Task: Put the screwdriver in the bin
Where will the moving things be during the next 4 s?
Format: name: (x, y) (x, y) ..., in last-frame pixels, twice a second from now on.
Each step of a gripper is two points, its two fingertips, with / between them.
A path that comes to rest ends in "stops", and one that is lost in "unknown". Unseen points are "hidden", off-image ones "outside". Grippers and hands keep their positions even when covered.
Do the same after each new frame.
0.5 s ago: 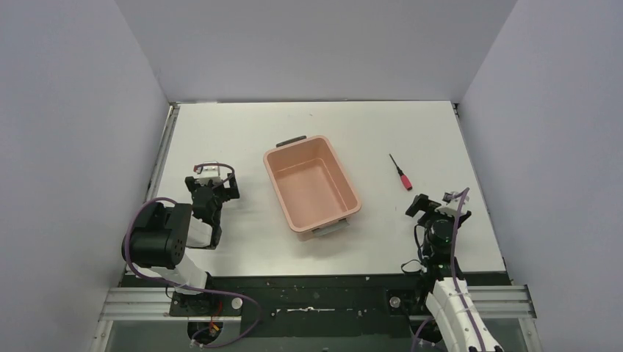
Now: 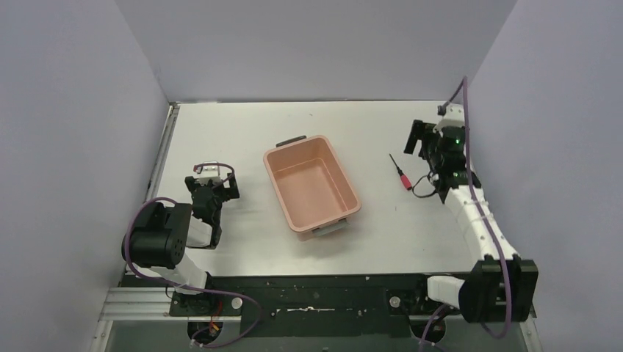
red-handled screwdriver: (401, 173) (402, 172) (402, 171) (400, 146) (324, 167) (307, 198) (311, 201) stops
right gripper: (408, 152)/(454, 159) (404, 161)/(431, 165) (400, 171)/(409, 171) (397, 147)/(404, 146) (321, 169)/(328, 167) (304, 201)/(313, 199) (305, 206)/(323, 201) (300, 183)/(342, 173) (377, 178)/(425, 174)

